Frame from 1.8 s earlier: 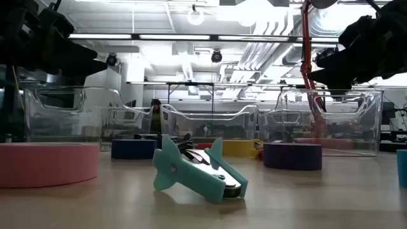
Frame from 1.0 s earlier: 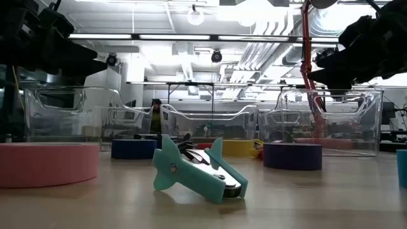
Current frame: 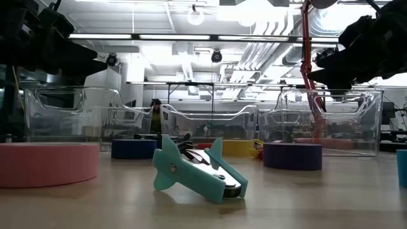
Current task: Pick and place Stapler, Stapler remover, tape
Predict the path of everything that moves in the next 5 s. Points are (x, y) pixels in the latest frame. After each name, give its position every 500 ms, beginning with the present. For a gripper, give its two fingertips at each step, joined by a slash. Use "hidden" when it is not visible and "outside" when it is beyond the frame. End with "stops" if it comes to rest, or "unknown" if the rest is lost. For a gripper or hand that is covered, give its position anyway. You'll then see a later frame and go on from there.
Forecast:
robot's left gripper: (105, 71)/(95, 61) (105, 71)/(95, 61) (105, 71)/(95, 61) (105, 71)/(95, 61) (105, 71)/(95, 61) (105, 71)/(95, 61) (106, 48)/(97, 36) (90, 53)/(84, 39) (88, 60)/(95, 45) (57, 70)/(75, 59) outside/(22, 84)

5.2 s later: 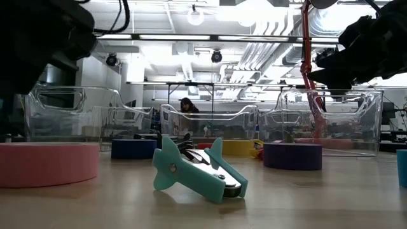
pale translucent tape roll: hidden hidden hidden hidden hidden (14, 51) (59, 57) (99, 87) (100, 118) (99, 125) (93, 133)
robot's left gripper: outside/(19, 95) outside outside outside outside outside (73, 54)/(81, 54) (95, 91)/(102, 93) (99, 118)/(104, 120) (98, 123)/(103, 125) (97, 119)/(102, 122)

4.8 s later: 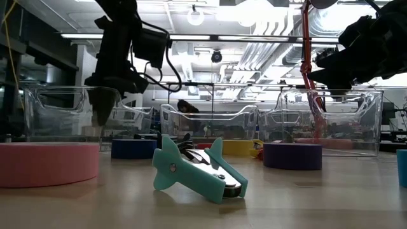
black stapler: (156, 141) (156, 141) (156, 141) (156, 141) (156, 141) (154, 141) (156, 141) (158, 141) (175, 119) (191, 98) (199, 93)
robot's left gripper: (97, 123)/(101, 125) (95, 109)/(104, 113) (139, 85)/(158, 81) (156, 107)/(178, 108) (154, 127)/(175, 132) (152, 130)/(173, 138) (149, 136)/(170, 146) (159, 148)/(173, 152) (168, 120)/(178, 123) (191, 79)/(194, 80) (202, 98)/(202, 99)

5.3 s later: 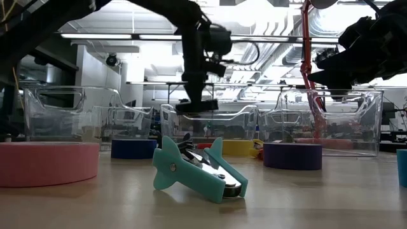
black stapler: (197, 106) (192, 121) (190, 122) (189, 130) (189, 139) stops
robot's left gripper: (197, 110)/(196, 111) (192, 124)/(191, 124) (192, 127)/(189, 126) (190, 127)/(187, 126) (188, 124)/(184, 124) (185, 104)/(187, 103) (179, 102)/(187, 100) (166, 126)/(179, 129) (163, 139)/(178, 142) (163, 147)/(178, 150) (164, 150)/(173, 152)

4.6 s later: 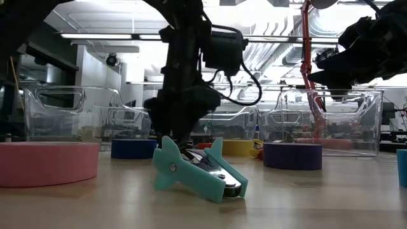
small green stapler: hidden hidden hidden (197, 95) (192, 105) (182, 118) (178, 123) hidden hidden hidden hidden
robot's left gripper: (162, 149)/(177, 152) (164, 150)/(172, 152) (171, 130)/(174, 130) (193, 96)/(195, 97) (188, 108)/(190, 109) (179, 120)/(180, 121) (177, 123)/(177, 124) (177, 122)/(176, 124) (177, 116)/(177, 118) (188, 100)/(188, 100) (194, 90)/(193, 86)

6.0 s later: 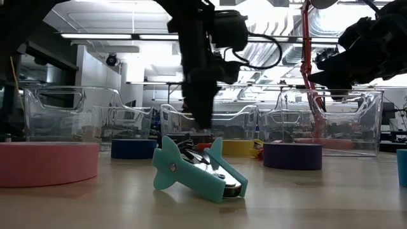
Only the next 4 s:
small red stapler: (205, 148) (205, 148) (205, 148) (205, 148) (205, 138) (206, 114) (204, 101) (199, 111) (194, 120)
robot's left gripper: (203, 130)/(209, 130) (206, 141)/(212, 144) (204, 147)/(208, 151) (204, 151)/(206, 153) (199, 149)/(200, 150) (206, 107)/(207, 106) (201, 103)/(203, 103) (193, 117)/(194, 118) (190, 124)/(192, 125)

